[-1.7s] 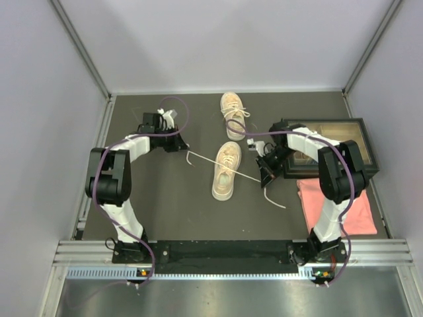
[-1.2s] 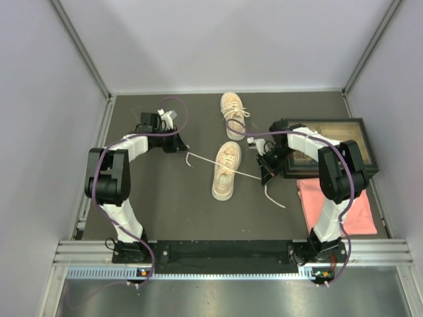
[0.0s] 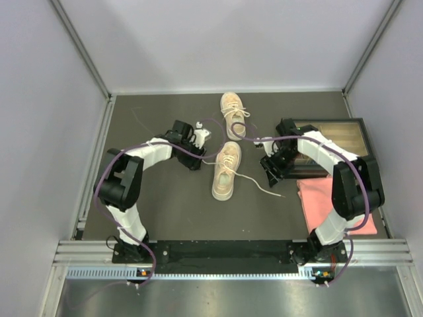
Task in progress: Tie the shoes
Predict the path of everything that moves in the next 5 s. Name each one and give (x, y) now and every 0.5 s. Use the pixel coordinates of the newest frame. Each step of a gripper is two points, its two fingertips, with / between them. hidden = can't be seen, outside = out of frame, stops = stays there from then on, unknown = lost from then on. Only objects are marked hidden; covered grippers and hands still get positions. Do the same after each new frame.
robot's left gripper: (192, 164)/(199, 168) (176, 159)/(177, 160) (168, 160)/(174, 165) (187, 156)/(190, 160) (176, 168)/(176, 168) (173, 168)/(173, 168) (173, 168)/(173, 168) (165, 173)/(165, 173) (170, 167)/(174, 172) (173, 128)/(186, 144) (196, 153)/(198, 164)
robot's right gripper: (271, 186)/(278, 180) (273, 185)/(279, 179) (269, 177)/(281, 163) (267, 178)/(278, 167) (267, 190)/(274, 182) (270, 191)/(274, 185) (273, 193)/(275, 189) (279, 183)/(279, 183) (268, 189)/(277, 177) (259, 151)/(272, 133) (252, 166)/(260, 149)

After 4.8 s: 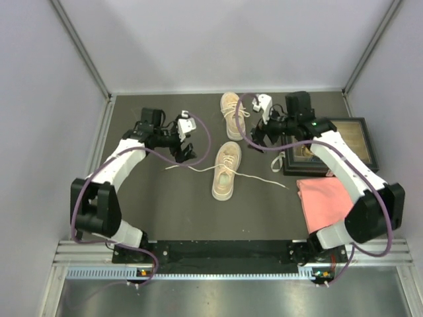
cream shoelace: (227, 168) (227, 168) (227, 168) (227, 168) (229, 168) (231, 170) (231, 170) (232, 168) (229, 162) (224, 160) (224, 161)
robot's left gripper: (191, 138)/(197, 155) (203, 169)/(203, 174) (208, 170)/(207, 173) (210, 169)/(209, 171) (212, 165)/(212, 165) (218, 164)/(218, 164) (228, 169)/(228, 169) stops
robot's right gripper: (248, 145)/(257, 127) (257, 181)/(265, 168) (260, 185)/(269, 174) (260, 186)/(269, 176) (263, 184)/(271, 177) (265, 183)/(271, 178) (266, 182)/(269, 179) (267, 181)/(267, 181) (249, 141)/(249, 141) (214, 138)/(214, 138) (217, 142)/(217, 142)

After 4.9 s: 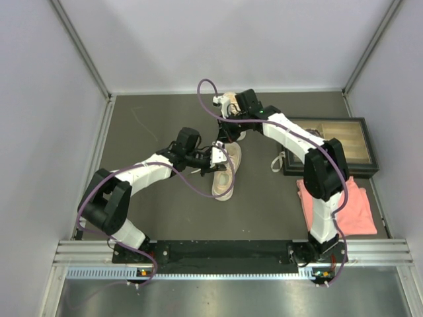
robot's left gripper: (226, 169)/(226, 169) (226, 170)/(226, 170) (226, 171)/(226, 171) (227, 167)/(227, 167) (227, 166)/(227, 166) (227, 165)/(227, 165) (208, 148)/(210, 157) (207, 152)/(208, 159) (211, 157)/(212, 162) stops
robot's right gripper: (216, 142)/(216, 142) (212, 149)/(212, 149) (221, 150)/(226, 146) (225, 162)/(231, 159) (226, 162)/(230, 161) (227, 160)/(227, 160) stops

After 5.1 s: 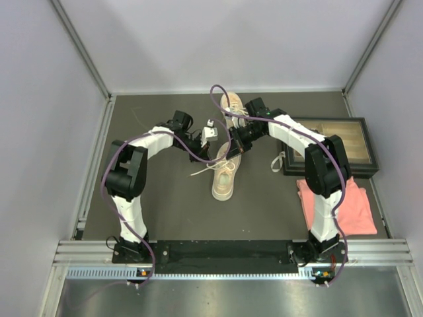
robot's left gripper: (211, 162)/(211, 162) (207, 157)/(207, 157) (219, 181)/(219, 181) (241, 180)/(241, 181) (219, 152)/(223, 160) (219, 154)/(223, 161) (222, 162)/(226, 172) (227, 159)/(229, 166) (227, 162)/(228, 165) stops
robot's right gripper: (227, 158)/(227, 158) (227, 158)/(227, 158) (227, 158)/(227, 158) (227, 157)/(227, 157) (227, 159)/(227, 159) (225, 158)/(225, 158) (225, 158)/(225, 158) (225, 157)/(225, 157) (225, 158)/(225, 158) (226, 157)/(228, 155) (236, 152)/(236, 152)

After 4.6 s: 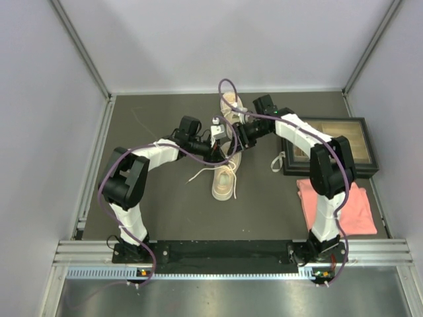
robot's right gripper: (228, 154)/(232, 153) (235, 155)/(235, 155) (231, 162)/(231, 162) (233, 163)/(233, 163) (234, 160)/(234, 160) (231, 165)/(232, 165) (230, 165)/(231, 165) stops

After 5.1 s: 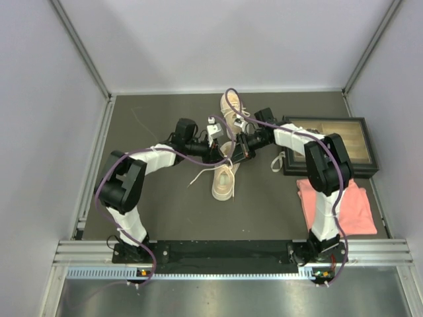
robot's left gripper: (227, 160)/(227, 161) (223, 155)/(225, 161) (222, 162)/(222, 162) (214, 167)/(214, 167) (210, 165)/(210, 165) (210, 166)/(210, 166) (208, 157)/(210, 162) (224, 168)/(228, 175) (224, 171)/(229, 177) (227, 176)/(227, 176) (222, 175)/(222, 175)
robot's right gripper: (229, 164)/(229, 164) (229, 163)/(229, 163) (232, 165)/(232, 165) (237, 167)/(237, 167) (243, 168)/(243, 168) (246, 169)/(246, 169) (246, 170)/(246, 170) (244, 171)/(244, 171) (243, 170)/(243, 170) (243, 170)/(243, 170) (242, 166)/(244, 166)

